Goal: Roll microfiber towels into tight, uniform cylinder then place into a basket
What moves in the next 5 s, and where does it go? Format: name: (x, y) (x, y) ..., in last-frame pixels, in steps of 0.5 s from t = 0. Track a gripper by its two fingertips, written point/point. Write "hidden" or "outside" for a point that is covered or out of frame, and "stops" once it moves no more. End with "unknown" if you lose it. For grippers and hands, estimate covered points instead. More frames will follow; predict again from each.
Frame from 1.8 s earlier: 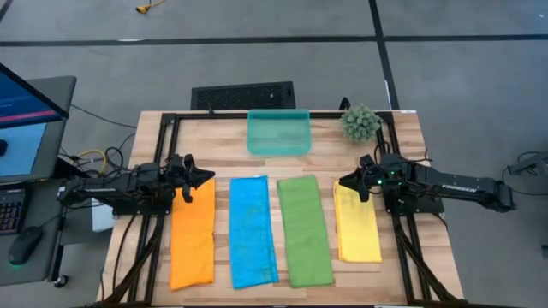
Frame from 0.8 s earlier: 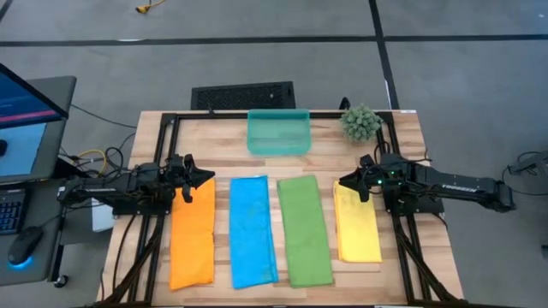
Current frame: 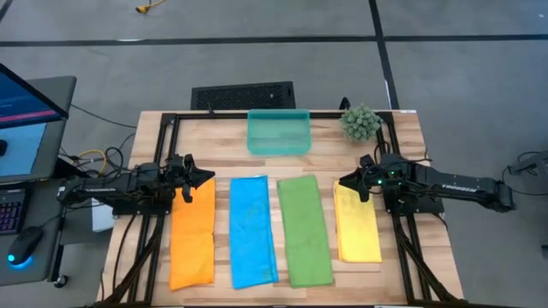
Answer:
robot's left gripper: (215, 174)/(215, 174) (215, 174)/(215, 174) (215, 174)/(215, 174) (215, 173)/(215, 173) (215, 170)/(215, 170) (216, 178)/(216, 181) (214, 173)/(213, 182) (204, 155)/(204, 166) (230, 177)/(228, 189) (237, 214)/(234, 226) (234, 248)/(230, 260)

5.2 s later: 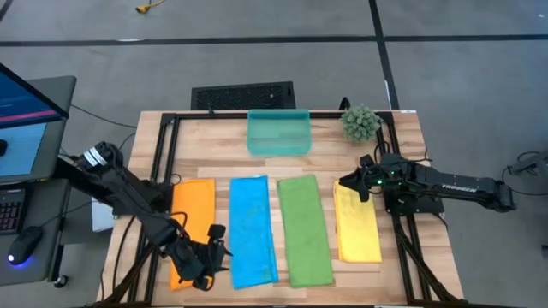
robot's left gripper: (234, 258)/(230, 270) (236, 272)/(232, 284) (238, 283)/(235, 291) (240, 280)/(235, 290) (238, 279)/(232, 292) (238, 277)/(232, 289) (237, 273)/(232, 284) (237, 274)/(234, 279) stops
robot's right gripper: (339, 183)/(339, 180) (339, 183)/(339, 180) (339, 183)/(339, 180) (339, 183)/(339, 180) (339, 183)/(339, 180) (339, 183)/(339, 180) (339, 184)/(339, 180) (339, 182)/(339, 178) (337, 177)/(337, 173) (345, 166)/(343, 162) (342, 178)/(339, 172)

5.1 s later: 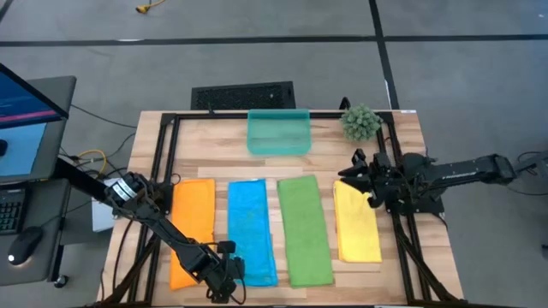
robot's left gripper: (236, 276)/(236, 276) (236, 275)/(236, 275) (237, 274)/(237, 274) (237, 271)/(237, 271) (236, 269)/(236, 269) (237, 265)/(237, 265) stops
robot's right gripper: (338, 182)/(336, 175) (319, 214)/(318, 206) (303, 245)/(301, 237) (285, 261)/(282, 254) (278, 271)/(275, 263) (280, 277)/(276, 263) (278, 278)/(274, 265) (274, 282)/(269, 270) (273, 281)/(269, 269) (275, 283)/(271, 272) (276, 285)/(272, 274)

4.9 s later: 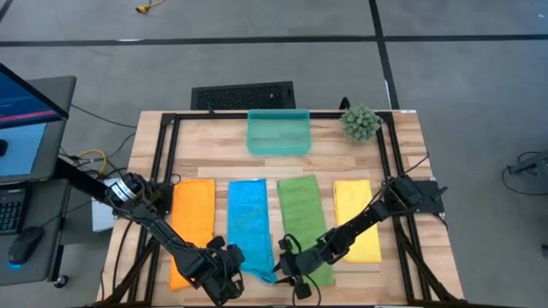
robot's left gripper: (240, 265)/(240, 265) (240, 266)/(240, 266) (239, 267)/(239, 267) (238, 267)/(238, 267) (238, 268)/(238, 268) (236, 270)/(236, 270) (233, 270)/(235, 275) (226, 277)/(228, 286) (235, 289)/(236, 298) (245, 300)/outside (248, 295)/(247, 305)
robot's right gripper: (276, 285)/(272, 274) (268, 281)/(265, 270) (271, 283)/(268, 272) (272, 284)/(270, 274) (271, 281)/(269, 275) (268, 275)/(268, 274) (268, 274)/(268, 274) (267, 274)/(267, 273) (265, 272)/(265, 272) stops

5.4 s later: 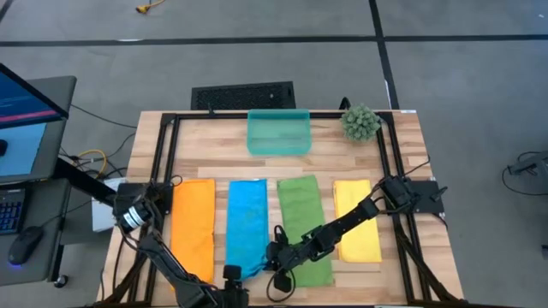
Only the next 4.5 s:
robot's left gripper: (249, 291)/(249, 299) (242, 279)/(243, 287) (238, 273)/(239, 281) (234, 261)/(236, 268) (229, 256)/(232, 263) (228, 259)/(231, 266) stops
robot's right gripper: (263, 269)/(263, 268) (264, 271)/(264, 270) (264, 272)/(264, 271) (264, 270)/(264, 270) (266, 267)/(266, 265) (265, 265)/(266, 257) (267, 264)/(268, 254) (267, 281)/(264, 271) (259, 276)/(257, 268) (257, 277)/(255, 269)

